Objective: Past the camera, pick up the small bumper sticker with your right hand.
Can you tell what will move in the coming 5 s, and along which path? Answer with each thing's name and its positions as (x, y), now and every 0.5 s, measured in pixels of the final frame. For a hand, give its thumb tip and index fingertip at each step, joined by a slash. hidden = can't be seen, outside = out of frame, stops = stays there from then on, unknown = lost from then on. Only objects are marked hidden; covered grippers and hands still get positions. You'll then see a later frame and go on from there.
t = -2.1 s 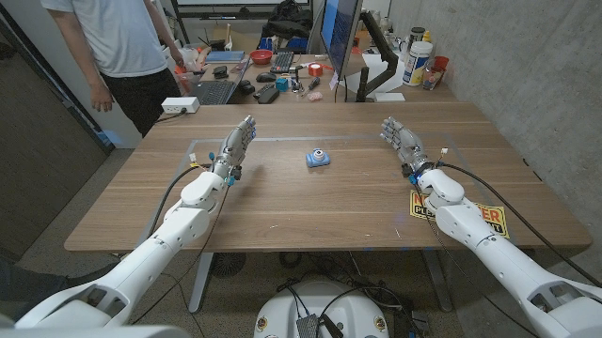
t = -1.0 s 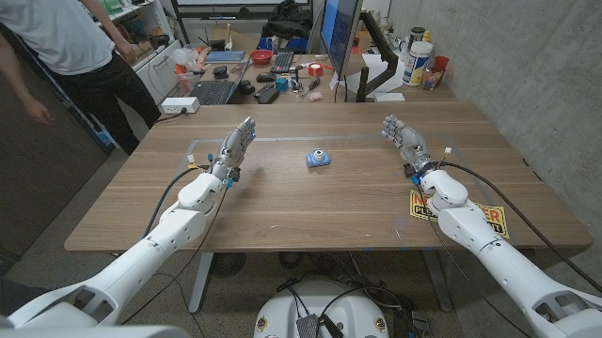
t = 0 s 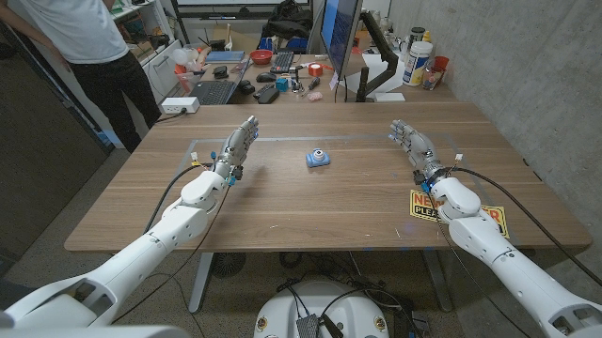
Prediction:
left robot hand: (251, 125)/(253, 115) (252, 125)/(255, 115) (253, 125)/(256, 116) (254, 126)/(257, 116) (254, 126)/(258, 116) (255, 126)/(259, 116) (256, 126)/(260, 117) (258, 126)/(262, 117) (260, 126)/(265, 116) stops
right robot hand: (389, 136)/(392, 122) (392, 135)/(395, 121) (395, 134)/(399, 119) (399, 133)/(402, 118) (403, 133)/(406, 117) (408, 133)/(411, 116) (412, 134)/(415, 117) (418, 135)/(420, 118) (422, 136)/(423, 120) (422, 139)/(421, 123) (420, 141)/(419, 126)

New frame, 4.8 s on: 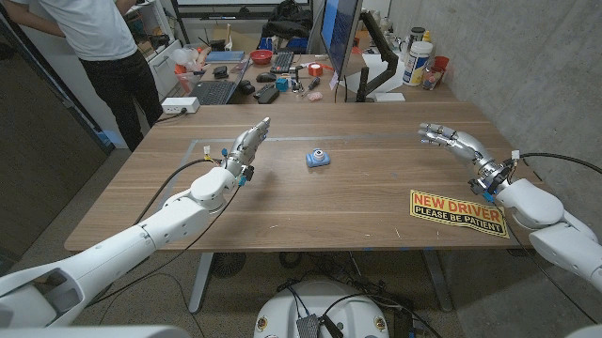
right robot hand: (421, 141)/(420, 125) (419, 142)/(417, 128) (421, 144)/(417, 131) (424, 147)/(419, 135) (430, 151)/(426, 138) (435, 155)/(432, 140) (437, 160)/(434, 145) (439, 165)/(436, 149) (440, 169)/(438, 153) (442, 174)/(440, 157) (442, 179)/(442, 161)

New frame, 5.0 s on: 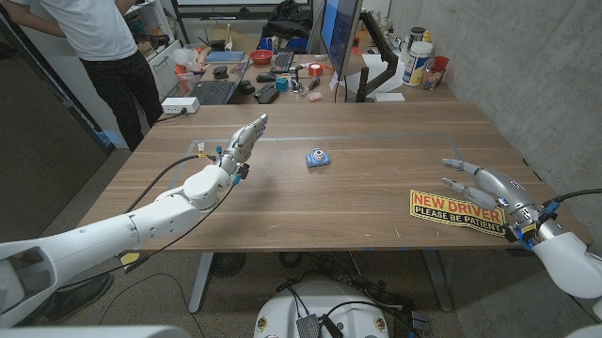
right robot hand: (442, 179)/(442, 161) (442, 184)/(442, 164) (443, 188)/(444, 167) (444, 190)/(447, 169) (447, 192)/(451, 171) (445, 196)/(451, 176) (444, 200)/(451, 181) (445, 205)/(453, 184) (446, 207)/(456, 188) (444, 210)/(455, 190) (442, 213)/(456, 193)

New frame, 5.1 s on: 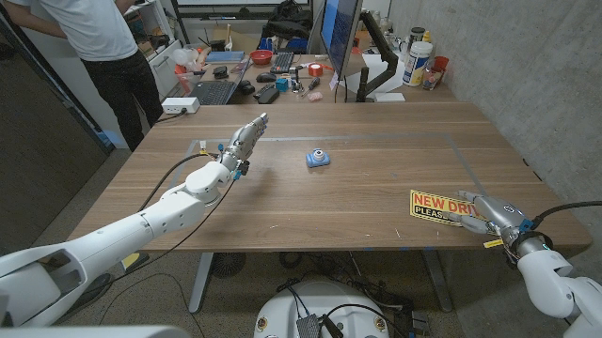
robot's right hand: (449, 201) (452, 203) (453, 204) (452, 203) (449, 205) (448, 207) (446, 210) (444, 213) (444, 212) (445, 210) (447, 206)

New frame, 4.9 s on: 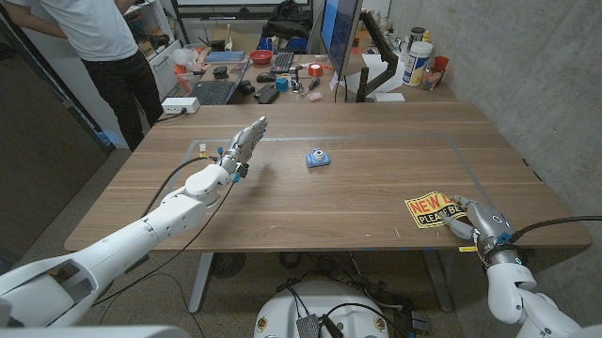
yellow bumper sticker: (449, 208) (450, 205) (452, 201) (454, 195) (456, 189) (458, 184) (461, 179) (465, 172) (467, 165) (467, 158) (467, 154)
right robot hand: (439, 214)/(451, 197) (442, 210)/(453, 193) (445, 207)/(456, 189) (446, 201)/(458, 183) (447, 195)/(458, 177) (451, 191)/(461, 172) (454, 185)/(465, 167) (458, 179)/(470, 161) (461, 172)/(472, 154) (462, 165)/(473, 146) (462, 161)/(473, 142)

